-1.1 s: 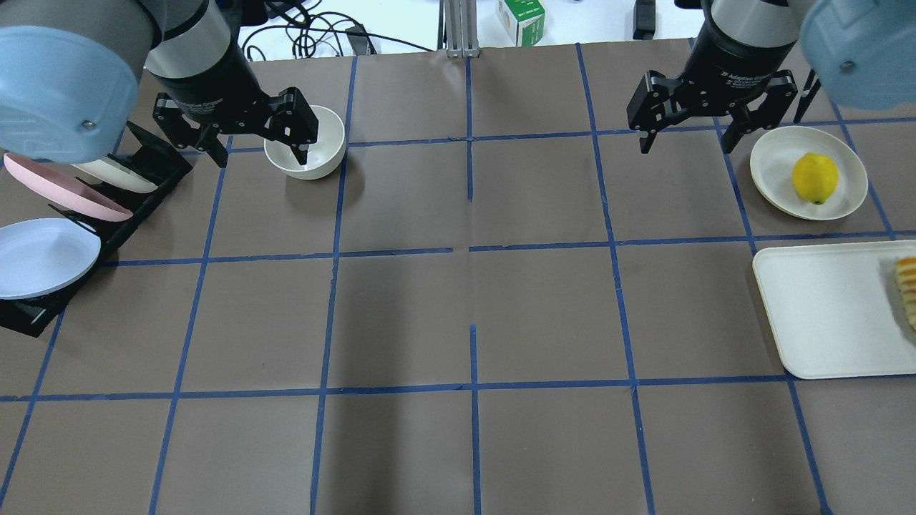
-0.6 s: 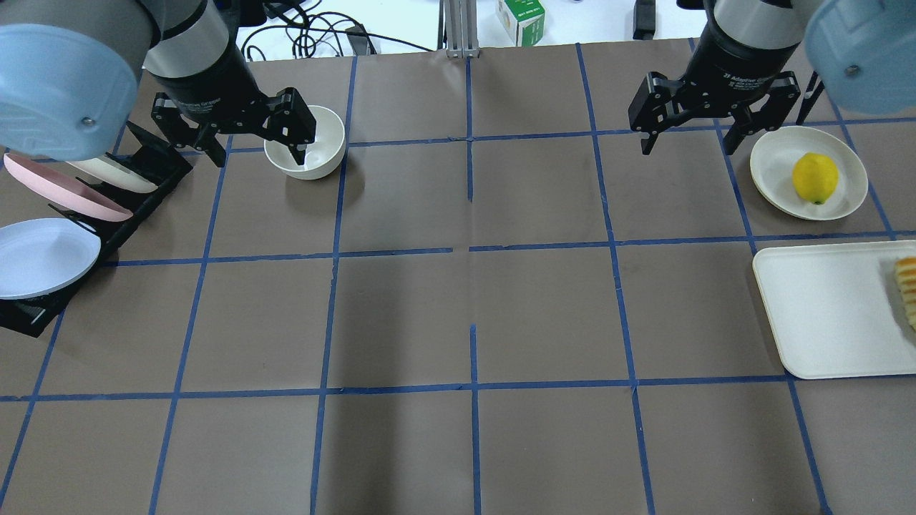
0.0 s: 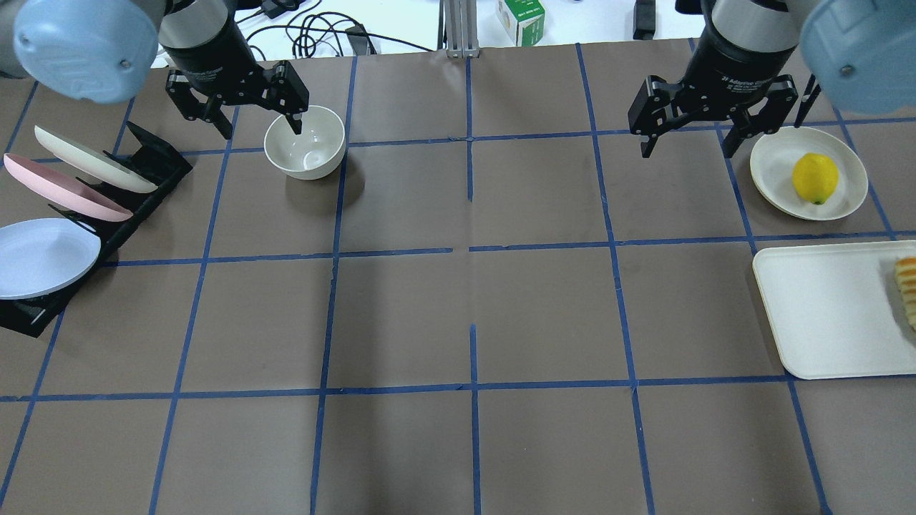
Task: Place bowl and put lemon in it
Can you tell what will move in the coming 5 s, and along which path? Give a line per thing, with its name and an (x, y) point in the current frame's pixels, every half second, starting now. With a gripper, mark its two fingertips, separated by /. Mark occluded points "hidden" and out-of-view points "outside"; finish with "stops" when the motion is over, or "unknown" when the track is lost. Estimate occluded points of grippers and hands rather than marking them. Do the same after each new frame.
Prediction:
white bowl: (305, 142) (305, 142) (305, 142) (308, 142) (313, 142) (320, 139) (337, 140) (416, 176) (465, 210) (464, 218) (462, 223)
yellow lemon: (814, 177) (814, 177) (814, 177) (814, 177) (814, 177) (814, 177) (814, 177) (819, 180) (823, 190) (836, 184) (822, 170)
robot's left gripper: (233, 134)/(296, 129) (253, 118)/(304, 115) (254, 132)/(299, 129) (263, 148)/(304, 146) (284, 153)/(293, 152) (285, 142)/(285, 142) (306, 149)/(306, 149) (378, 185)/(378, 185) (423, 219)/(423, 219) (425, 229)/(425, 229) (416, 231)/(426, 229)
robot's right gripper: (646, 152)/(721, 153) (646, 152)/(720, 153) (712, 143)/(785, 154) (759, 149)/(827, 164) (782, 146)/(845, 152) (807, 160)/(863, 157) (798, 172)/(850, 166) (796, 177)/(845, 174) (801, 187)/(837, 188) (814, 180)/(851, 182) (802, 161)/(842, 164)

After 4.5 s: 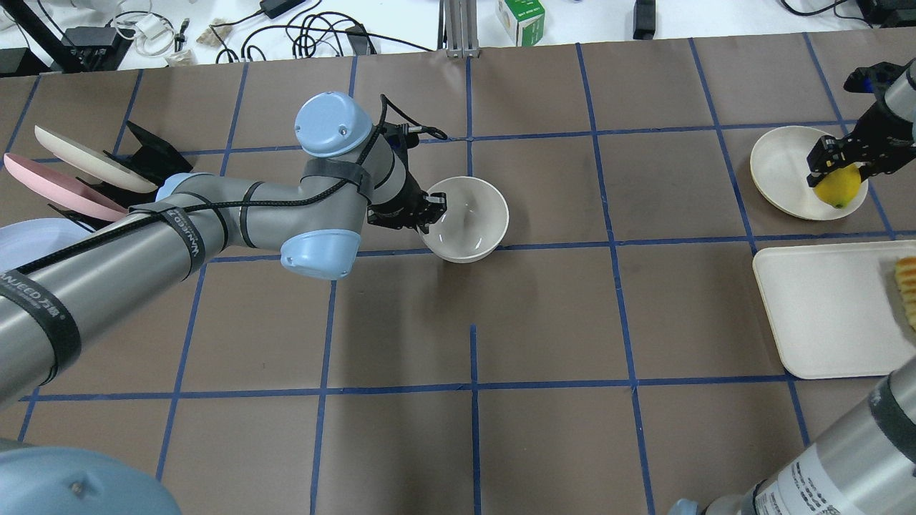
yellow lemon: (837, 183) (821, 169) (802, 155) (747, 147) (657, 152) (543, 171) (487, 186) (462, 205) (457, 220) (458, 232) (458, 233)
robot's left gripper: (425, 230)/(425, 230) (412, 231)/(427, 228) (349, 193)/(400, 184) (273, 155)/(336, 153) (238, 155)/(305, 152) (231, 159)/(300, 157) stops
robot's right gripper: (814, 179)/(852, 181) (799, 160)/(840, 163) (777, 153)/(819, 158) (717, 142)/(760, 147) (607, 151)/(650, 159) (517, 169)/(558, 177) (465, 184)/(504, 188) (440, 203)/(476, 205) (438, 211)/(480, 213) (448, 183)/(502, 187) (550, 139)/(613, 147)

